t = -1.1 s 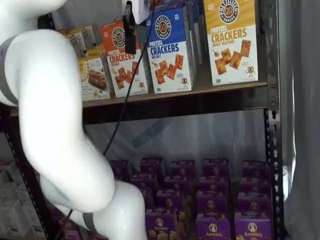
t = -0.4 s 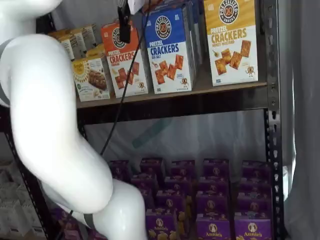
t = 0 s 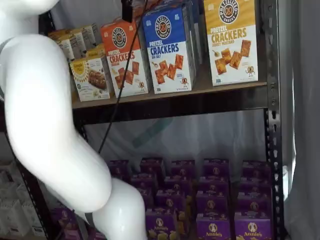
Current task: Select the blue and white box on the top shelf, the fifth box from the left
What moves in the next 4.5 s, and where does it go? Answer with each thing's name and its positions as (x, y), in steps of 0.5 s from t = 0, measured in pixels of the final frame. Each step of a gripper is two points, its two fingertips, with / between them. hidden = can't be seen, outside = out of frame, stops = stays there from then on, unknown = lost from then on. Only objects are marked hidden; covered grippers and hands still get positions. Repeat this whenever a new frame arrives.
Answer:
blue and white pretzel crackers box: (170, 49) (170, 49) (170, 49) (170, 49) (169, 50) (167, 51) (167, 51) (167, 50) (163, 52) (158, 60)
robot gripper: (127, 22)/(139, 12) (147, 12)/(157, 4) (156, 21)/(164, 11) (158, 28)/(166, 19) (160, 34)/(165, 26) (159, 36)/(163, 29) (159, 36)/(164, 29) (159, 36)/(164, 29) (154, 36)/(159, 30) (148, 42)/(154, 35)

